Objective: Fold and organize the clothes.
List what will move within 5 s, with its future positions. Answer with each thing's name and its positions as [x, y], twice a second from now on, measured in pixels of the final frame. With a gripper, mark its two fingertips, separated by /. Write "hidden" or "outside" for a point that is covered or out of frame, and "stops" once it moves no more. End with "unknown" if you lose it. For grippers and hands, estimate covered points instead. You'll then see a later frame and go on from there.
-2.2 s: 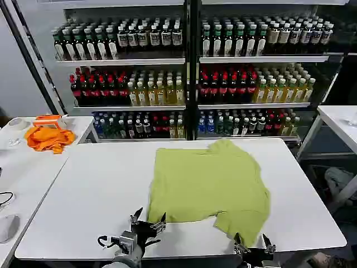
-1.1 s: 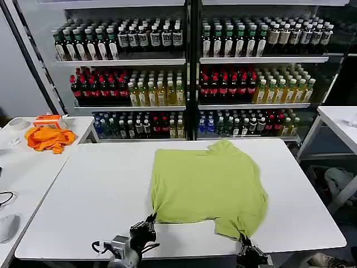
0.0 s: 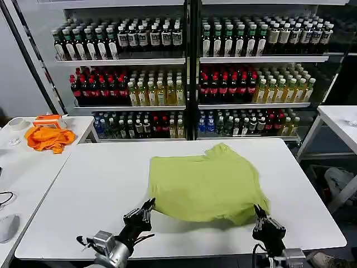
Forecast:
lime green T-shirt: [208, 186] [206, 180] [206, 179] [206, 179] [206, 179] [206, 180] [207, 181] [207, 189] [206, 201] [205, 204] [205, 204]
robot's left gripper: [155, 199]/[155, 199] [158, 188]/[158, 188] [159, 184]/[161, 184] [150, 185]/[168, 187] [150, 192]/[166, 194] [158, 199]/[158, 199] [158, 202]/[158, 202] [154, 210]/[155, 211] [141, 225]/[161, 228] [130, 219]/[151, 222] [134, 193]/[153, 195]
robot's right gripper: [254, 197]/[254, 197] [251, 181]/[251, 181] [239, 182]/[258, 178] [242, 187]/[261, 183] [256, 201]/[276, 199] [263, 204]/[263, 204] [263, 207]/[263, 207] [265, 217]/[265, 217] [257, 227]/[279, 225] [262, 207]/[285, 206] [241, 177]/[260, 177]

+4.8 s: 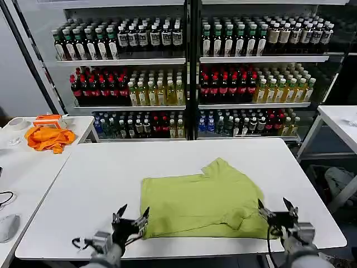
lime green T-shirt: [205, 204] [205, 204] [205, 204] [205, 204] [205, 204] [204, 204] [204, 207] [205, 213] [206, 215] stops
robot's left gripper: [131, 204]/[150, 206] [141, 184]/[158, 184] [142, 180]/[159, 181] [151, 182]/[152, 182] [153, 182]/[153, 182] [152, 177]/[153, 177] [152, 186]/[152, 186] [152, 203]/[153, 203] [142, 205]/[160, 208] [141, 209]/[160, 211] [151, 217]/[151, 217]
robot's right gripper: [251, 190]/[272, 189] [229, 166]/[246, 166] [219, 161]/[233, 161] [222, 163]/[222, 163] [220, 163]/[220, 163] [226, 156]/[226, 156] [238, 166]/[238, 166] [252, 191]/[252, 191] [244, 201]/[264, 200] [250, 207]/[272, 207] [251, 210]/[273, 210]

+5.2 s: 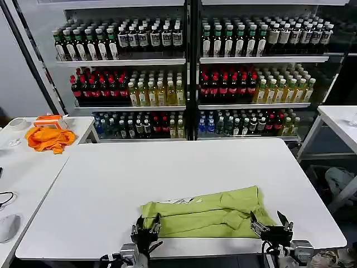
lime green T-shirt: [207, 216] [193, 214] [175, 211] [155, 208] [162, 209] [170, 210] [171, 210] [171, 210] [173, 210] [176, 210] [154, 199]
robot's left gripper: [153, 218]/[153, 218] [154, 216]/[154, 216] [115, 197]/[116, 197] [111, 187]/[112, 187] [157, 195]/[170, 188] [172, 193]/[188, 191] [141, 194]/[158, 192] [135, 202]/[152, 200] [148, 203]/[152, 202] [154, 201]/[155, 200] [148, 190]/[149, 190]

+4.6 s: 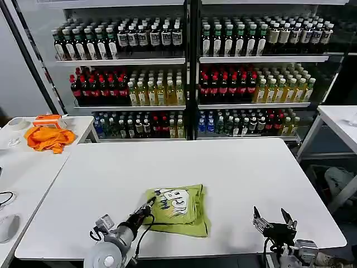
lime green T-shirt: [176, 210] [148, 196] [119, 186] [121, 186] [141, 192] [163, 201] [169, 204] [169, 204] [169, 204] [168, 203] [174, 202]
robot's left gripper: [155, 199]/[155, 198] [142, 186]/[142, 185] [98, 160]/[98, 160] [118, 176]/[119, 177] [155, 189]/[157, 190] [180, 188]/[199, 195] [184, 171]/[203, 172] [130, 167]/[149, 164] [109, 179]/[129, 175] [106, 186]/[127, 182] [113, 201]/[134, 200]
robot's right gripper: [255, 206]/[278, 207] [255, 204]/[279, 206] [253, 202]/[276, 203] [258, 203]/[282, 204] [261, 204]/[285, 205] [259, 204]/[282, 205] [237, 201]/[258, 202] [199, 198]/[217, 200] [190, 202]/[199, 203] [192, 201]/[192, 201] [195, 191]/[211, 196]

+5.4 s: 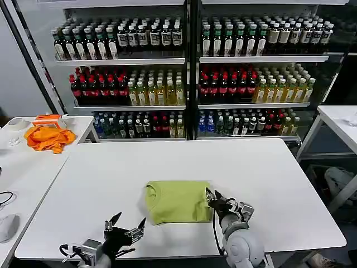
lime green T-shirt: [178, 202] [178, 202] [178, 201] [178, 200] [177, 200] [177, 201] [177, 201] [180, 199] [188, 195] stops
robot's left gripper: [124, 214]/[145, 218] [135, 222]/[155, 229] [138, 220]/[158, 225] [133, 212]/[153, 215] [127, 196]/[149, 198] [122, 195]/[145, 197] [120, 195]/[142, 196] [121, 196]/[143, 197] [122, 194]/[144, 196] [126, 190]/[148, 191] [134, 191]/[156, 193]
robot's right gripper: [202, 187]/[218, 191] [215, 182]/[232, 186] [222, 180]/[239, 185] [222, 182]/[239, 187] [220, 186]/[237, 191] [205, 190]/[222, 195] [203, 192]/[203, 192] [206, 186]/[206, 186] [206, 171]/[222, 171] [220, 166]/[240, 165] [245, 186]/[269, 186]

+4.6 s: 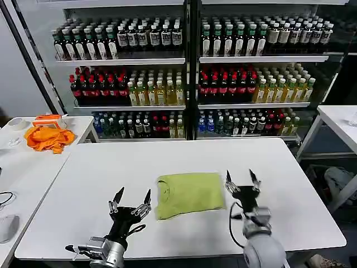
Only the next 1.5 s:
robot's left gripper: [127, 189]/[149, 191] [134, 191]/[156, 194] stops
robot's right gripper: [225, 169]/[246, 168] [248, 189]/[272, 188] [252, 194]/[278, 193] [252, 196]/[280, 194]

